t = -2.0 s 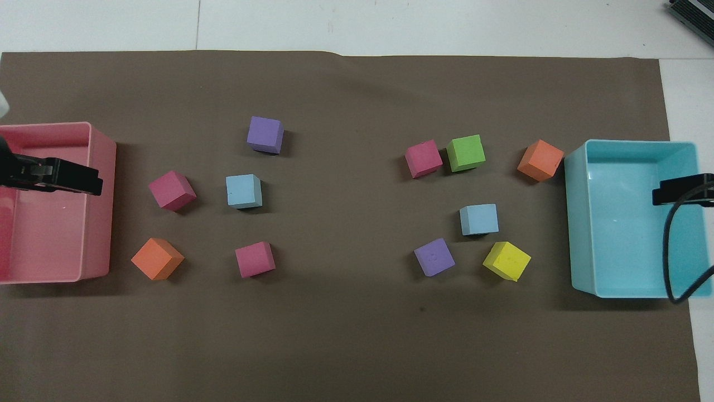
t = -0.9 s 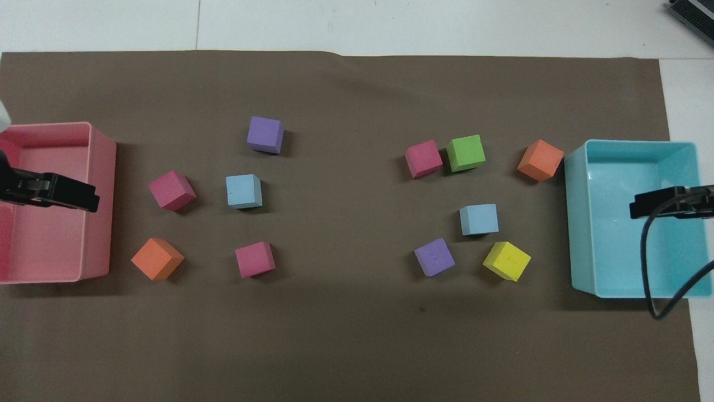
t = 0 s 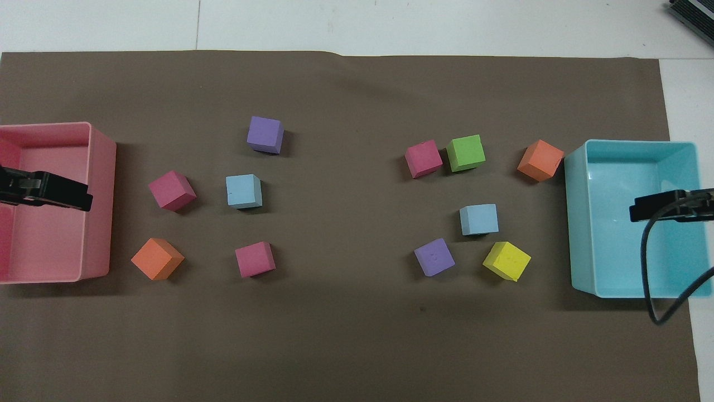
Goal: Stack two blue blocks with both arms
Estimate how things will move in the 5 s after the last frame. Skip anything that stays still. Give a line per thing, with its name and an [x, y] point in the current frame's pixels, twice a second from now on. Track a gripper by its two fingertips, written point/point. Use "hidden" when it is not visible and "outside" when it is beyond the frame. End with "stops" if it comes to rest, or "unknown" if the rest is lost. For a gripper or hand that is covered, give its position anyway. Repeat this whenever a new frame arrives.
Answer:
robot's right gripper: [702, 213]/[636, 213] [696, 216]/[632, 216] [652, 213]/[593, 216] [583, 210]/[533, 215] [544, 204]/[500, 211] [522, 205]/[481, 212] [508, 211]/[469, 217] [502, 214]/[464, 220] [498, 215]/[461, 221] stops

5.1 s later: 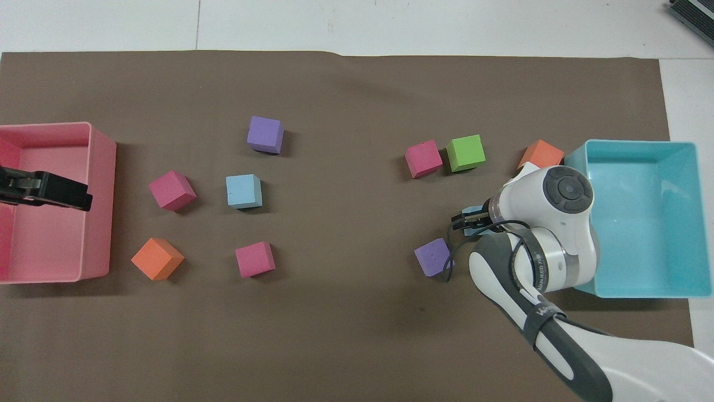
light blue block: [479, 219] [480, 217] [488, 206] [465, 201] [412, 204] [371, 210] [353, 212] [343, 215] stops
robot's right gripper: [496, 218]/[459, 223] [489, 218]/[465, 221] [500, 205]/[473, 208] [483, 202]/[453, 204] [420, 207]/[391, 206] [384, 213]/[357, 211] [367, 212]/[341, 212] [358, 219]/[332, 222] [357, 214]/[332, 216] [355, 214]/[330, 217] [360, 214]/[323, 217]

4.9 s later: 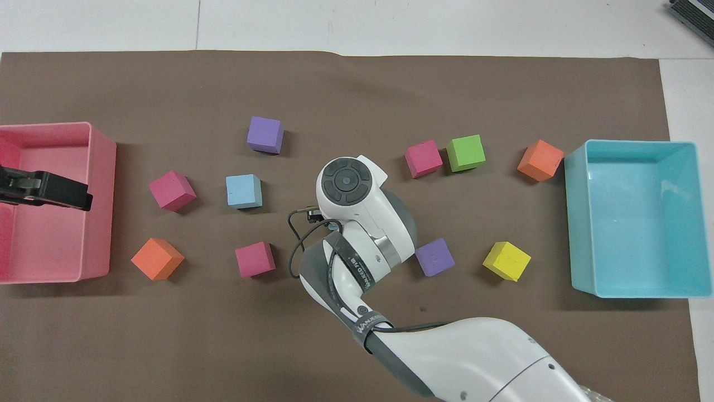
robot's left gripper: [82, 203]/[14, 199] [82, 202]/[14, 198] [83, 194]/[15, 189] [101, 173]/[35, 168] [157, 161]/[102, 154] [224, 163]/[176, 159] [252, 172]/[211, 170] [256, 177]/[216, 176] [258, 181]/[219, 181] [256, 182]/[223, 183] [252, 183]/[229, 184]
robot's right gripper: [359, 214]/[326, 217] [362, 206]/[321, 209] [398, 192]/[353, 192] [415, 194]/[375, 188] [397, 205]/[385, 202] [390, 208]/[390, 207] [379, 210]/[378, 210] stops

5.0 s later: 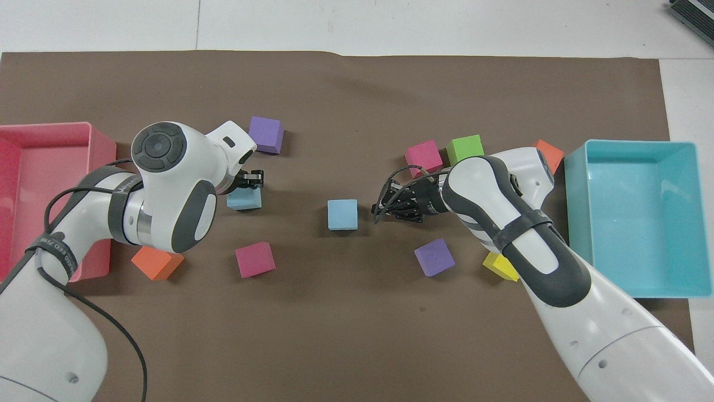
light blue block: [243, 193] [243, 194] [256, 192] [295, 189] [334, 201] [343, 206] stops
robot's left gripper: [252, 183]/[229, 184] [252, 184]/[229, 185] [253, 181]/[229, 182] [304, 177]/[279, 178] [341, 187]/[316, 188] [351, 194]/[326, 194] [354, 200]/[330, 199] [353, 201]/[329, 201] [353, 202]/[328, 201] [359, 202]/[322, 201] [358, 203]/[314, 203]

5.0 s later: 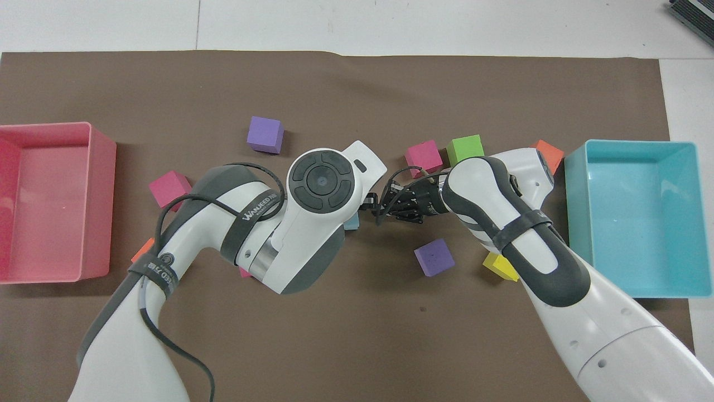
robot's left gripper: [357, 203]/[313, 203] [286, 192]/[233, 192] [167, 185]/[106, 181] [89, 190]/[21, 185] [74, 192]/[4, 189] [74, 195]/[5, 192] [75, 195]/[7, 191] [75, 201]/[7, 196] [74, 201]/[7, 194] [63, 199]/outside [61, 199]/outside
robot's right gripper: [374, 211]/[373, 211] [378, 206]/[378, 206] [421, 199]/[405, 193] [480, 181]/[441, 179] [532, 168]/[487, 169] [596, 174]/[545, 172] [663, 194]/[601, 191] outside/[651, 210] outside/[660, 220] stops

